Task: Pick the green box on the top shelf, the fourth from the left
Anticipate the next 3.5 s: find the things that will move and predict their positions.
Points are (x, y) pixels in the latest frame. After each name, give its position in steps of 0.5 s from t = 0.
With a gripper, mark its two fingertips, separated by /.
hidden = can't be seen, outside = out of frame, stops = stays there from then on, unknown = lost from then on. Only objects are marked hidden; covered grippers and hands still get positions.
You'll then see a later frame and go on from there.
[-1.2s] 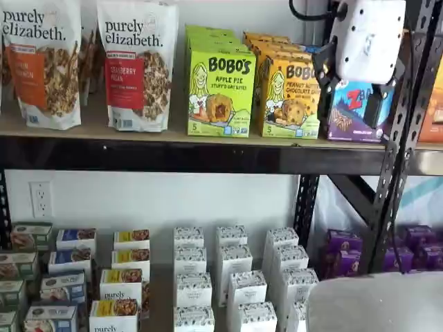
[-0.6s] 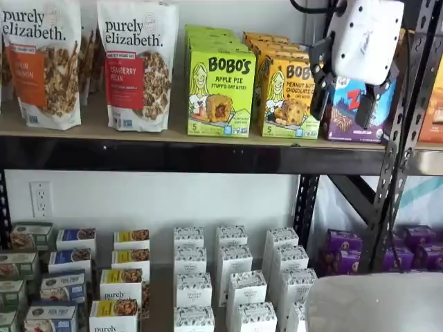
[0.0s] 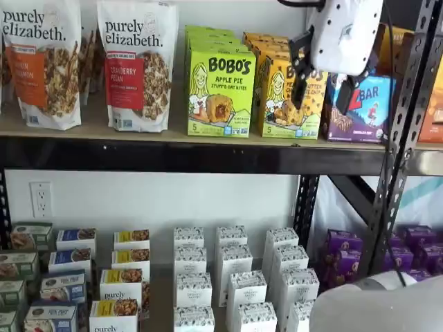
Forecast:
white gripper with black fingers: (297, 107)/(342, 113) (278, 92)/(322, 97) (263, 82)/(307, 88) (254, 75)/(297, 82) (251, 76)/(295, 80) (246, 74)/(290, 77) (237, 68)/(279, 73) (228, 63)/(269, 69)

